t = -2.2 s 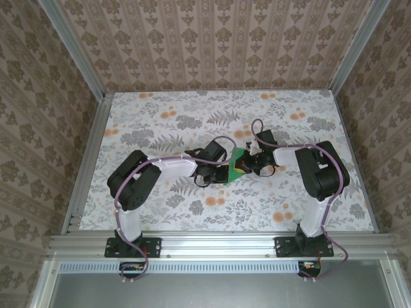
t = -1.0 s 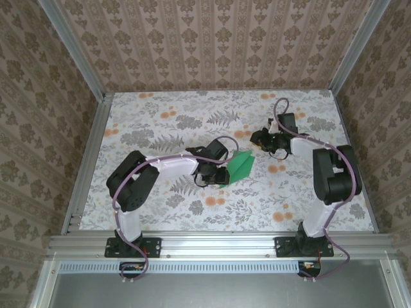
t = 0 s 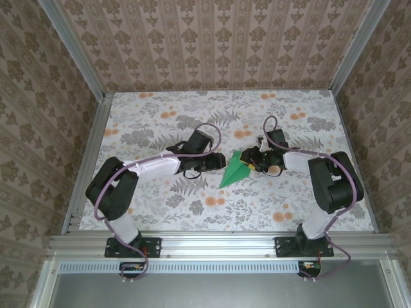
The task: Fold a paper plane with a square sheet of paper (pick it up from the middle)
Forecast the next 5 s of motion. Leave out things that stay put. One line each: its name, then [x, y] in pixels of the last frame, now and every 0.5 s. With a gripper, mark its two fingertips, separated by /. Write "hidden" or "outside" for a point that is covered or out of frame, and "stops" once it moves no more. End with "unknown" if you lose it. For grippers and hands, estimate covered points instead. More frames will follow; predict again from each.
green folded paper: [237, 168] [237, 166] [233, 156] [227, 141] [225, 137] [224, 139] [203, 139] [196, 147] [194, 157] [195, 161] [195, 161]
robot's left gripper: [211, 166]/[223, 164] [210, 166]/[221, 164] [201, 165]/[215, 158] [210, 151]/[219, 146] [217, 143]/[219, 140] [218, 141]/[218, 141] [201, 144]/[202, 144] [181, 150]/[182, 151] [189, 157]/[192, 159] [189, 158]/[206, 161] [157, 168]/[174, 161]
robot's right gripper: [240, 159]/[246, 164] [239, 160]/[241, 162] [234, 147]/[234, 147] [229, 130]/[229, 130] [228, 128]/[228, 128] [228, 128]/[228, 130] [246, 131]/[252, 138] [260, 134]/[273, 141] [264, 136]/[278, 143] [261, 140]/[276, 147] [200, 164]/[208, 163]

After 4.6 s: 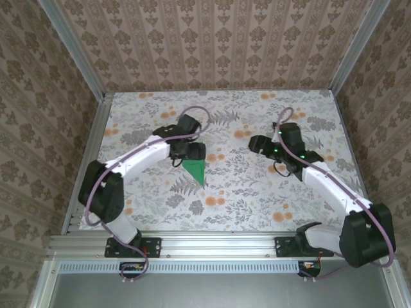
green folded paper: [195, 162] [195, 161] [195, 161] [196, 160] [198, 159] [200, 158] [204, 160] [204, 159] [203, 159] [202, 160] [201, 162]
robot's left gripper: [182, 155]/[200, 155] [155, 170]/[171, 162] [163, 172]/[177, 163] [180, 171]/[187, 165] [189, 168]/[194, 164] [194, 166]/[194, 165] [199, 167]/[199, 166] [199, 165]/[199, 165] [199, 166]/[199, 165] [193, 167]/[197, 163] [193, 165]/[194, 164]
robot's right gripper: [251, 142]/[265, 147] [193, 168]/[200, 167] [195, 168]/[201, 168] [201, 167]/[205, 167] [203, 167]/[206, 167] [203, 165]/[210, 165] [207, 172]/[214, 167] [203, 177]/[209, 170] [204, 174]/[208, 169] stops

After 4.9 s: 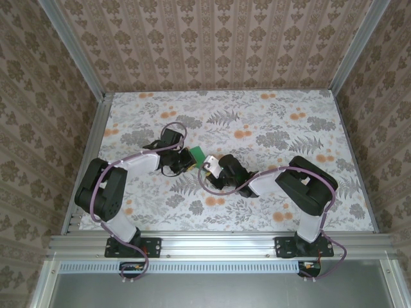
green folded paper: [201, 162] [202, 161] [200, 163] [195, 163] stops
robot's left gripper: [193, 165]/[194, 164] [195, 166]/[195, 165] [195, 165]/[196, 165] [184, 160]/[191, 153] [177, 164]/[185, 157] [178, 164]/[184, 160] [180, 165]/[185, 161] [181, 164]/[185, 161] [183, 164]/[185, 162] stops
robot's right gripper: [208, 174]/[209, 172] [200, 173]/[206, 166] [199, 173]/[202, 168] [200, 168]/[201, 168] [196, 165]/[196, 165] [193, 170]/[193, 170] stops

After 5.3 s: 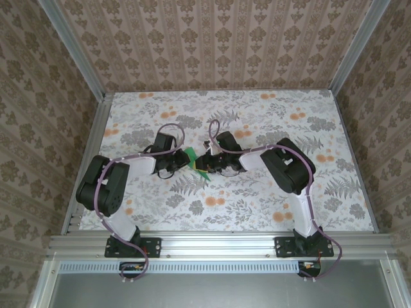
robot's left gripper: [186, 162]/[188, 161] [187, 160]/[189, 158] [189, 156]/[191, 155] [190, 157]/[191, 156] [190, 158]/[192, 157] [190, 158]/[192, 157] [190, 157]/[192, 156] [191, 157]/[192, 156] [189, 156]/[192, 154] [189, 155]/[194, 152] [193, 157]/[197, 155]
robot's right gripper: [194, 167]/[196, 168] [197, 168]/[197, 168] [198, 166]/[198, 166] [199, 168]/[200, 168] [200, 164]/[204, 165] [198, 168]/[204, 166] stops

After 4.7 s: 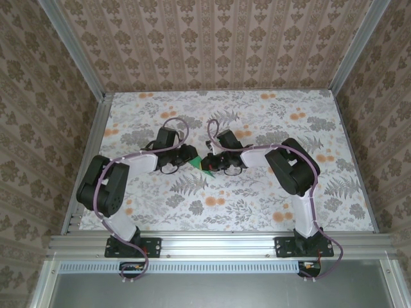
robot's right gripper: [201, 168]/[201, 168] [202, 167]/[202, 167] [200, 166]/[200, 166] [200, 167]/[200, 167] [200, 166]/[200, 167] [199, 166]/[201, 167] [203, 170]/[204, 171] [205, 171]/[205, 171] [206, 172]/[207, 173] [209, 175]/[209, 175] [208, 169]/[210, 170]

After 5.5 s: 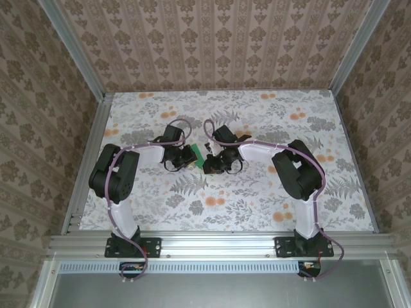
robot's right gripper: [204, 173]/[206, 173] [209, 175]/[211, 175] [207, 173]/[209, 173] [206, 174]/[208, 174] [207, 174]/[208, 175] [207, 175]/[209, 175] [210, 177]/[210, 177] [211, 177]/[213, 177] [201, 170]/[202, 170] [206, 173]/[207, 173] [207, 174]/[208, 174]

